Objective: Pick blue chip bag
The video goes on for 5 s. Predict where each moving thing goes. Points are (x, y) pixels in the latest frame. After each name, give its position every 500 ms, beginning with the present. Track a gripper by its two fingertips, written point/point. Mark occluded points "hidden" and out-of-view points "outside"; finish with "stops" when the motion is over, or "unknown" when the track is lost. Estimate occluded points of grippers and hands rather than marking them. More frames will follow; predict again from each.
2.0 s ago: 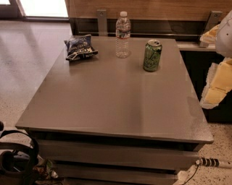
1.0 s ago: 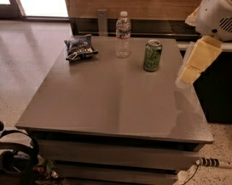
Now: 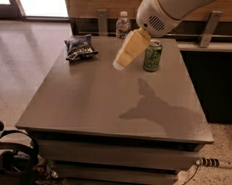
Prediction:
blue chip bag: (80, 48) (80, 48) (80, 48) (80, 48) (80, 48) (80, 48) (80, 48) (80, 48) (80, 48) (77, 49) (74, 49)
gripper with yellow fingers: (117, 67)/(140, 17) (112, 62)/(134, 17) (105, 55)/(121, 14) (88, 47)/(106, 11) (79, 48)/(97, 16) (73, 54)/(89, 25) (70, 57)/(84, 30) (69, 59)/(80, 34) (67, 63)/(74, 38) (68, 64)/(73, 43) (69, 61)/(71, 51)

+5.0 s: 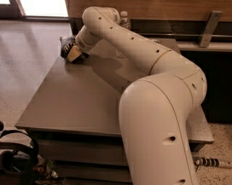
blue chip bag: (74, 49) (74, 48) (74, 48) (74, 48) (74, 48) (74, 48) (74, 48) (74, 46) (75, 39) (78, 30) (82, 21)
gripper with yellow fingers: (69, 61)/(71, 51) (71, 59)/(72, 52) (71, 59)/(72, 52) (71, 59)/(72, 52) (71, 59)/(72, 52) (71, 59)/(72, 52) (71, 59)/(72, 52) (71, 57)/(72, 50) (72, 50)/(73, 44) (74, 41)/(76, 35) (78, 33)/(80, 26)

